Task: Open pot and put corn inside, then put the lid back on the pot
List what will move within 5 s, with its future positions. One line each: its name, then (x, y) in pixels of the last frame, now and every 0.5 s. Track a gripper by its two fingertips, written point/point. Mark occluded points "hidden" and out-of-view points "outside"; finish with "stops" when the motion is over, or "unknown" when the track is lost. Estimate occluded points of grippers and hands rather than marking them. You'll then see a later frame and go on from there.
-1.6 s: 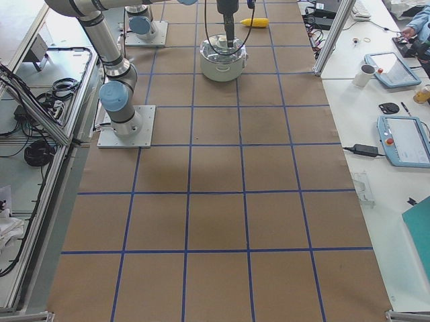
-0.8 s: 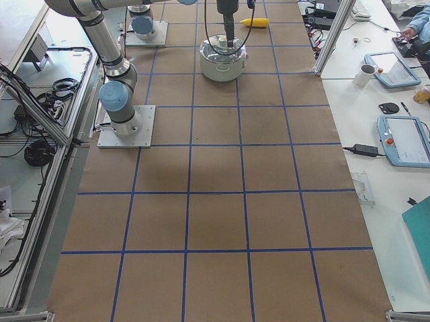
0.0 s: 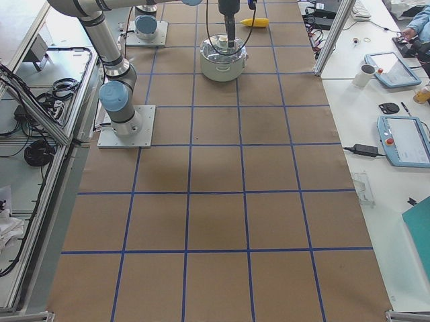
glass pot lid: (223, 49) (223, 49) (223, 49) (223, 49) (223, 49) (223, 49) (223, 49) (223, 49) (224, 45) (225, 40) (224, 40)
yellow corn cob: (255, 23) (255, 23) (255, 23) (255, 21) (255, 20) (255, 19) hidden hidden hidden hidden (249, 4)
robot's left gripper: outside/(248, 2) (255, 7)/(254, 14) (256, 16)/(254, 22) (254, 23)/(253, 29) (254, 26)/(253, 30) (253, 19)/(253, 22) (248, 5)/(249, 7) outside/(249, 1) outside/(248, 2) (245, 1)/(246, 4) (243, 5)/(244, 8)
robot's right gripper: (230, 33)/(232, 46) (231, 27)/(232, 38) (224, 27)/(224, 37) (222, 28)/(222, 38) (222, 29)/(221, 40) (225, 33)/(225, 43) (226, 38)/(226, 48) (225, 42)/(224, 49) (225, 43)/(224, 48) (226, 38)/(226, 44) (228, 31)/(228, 38)

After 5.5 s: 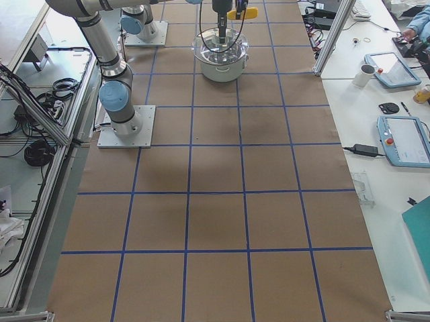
yellow corn cob: (243, 14) (235, 27) (228, 39) (228, 45) (226, 51) (224, 57) stops
robot's left gripper: (238, 18)/(239, 20) (228, 33)/(229, 35) (223, 43)/(223, 45) (225, 49)/(226, 51) (225, 40)/(226, 48) (230, 15)/(232, 23) outside/(241, 4) outside/(242, 1) outside stops
robot's right gripper: (223, 36)/(223, 42) (218, 41)/(218, 48) stops

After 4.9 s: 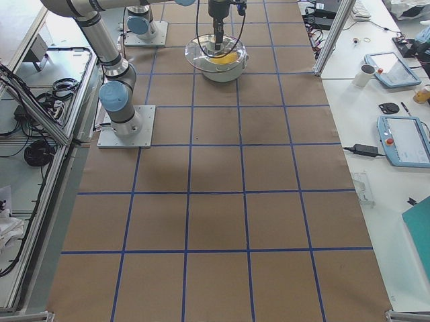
glass pot lid: (215, 52) (216, 51) (219, 43) (223, 38) (223, 44) (224, 47) stops
robot's right gripper: (217, 42)/(218, 49) (218, 41)/(218, 48) (223, 34)/(224, 41) (223, 32)/(223, 38) (225, 39)/(225, 44) (225, 41)/(226, 46) stops

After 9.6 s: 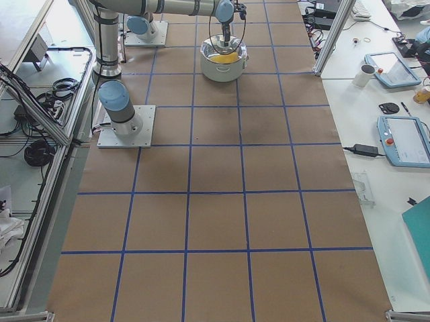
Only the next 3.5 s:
robot's right gripper: (225, 42)/(226, 47) (226, 42)/(227, 47) (225, 38)/(228, 47) (223, 30)/(225, 40) (219, 31)/(219, 42) (220, 32)/(219, 44) stops

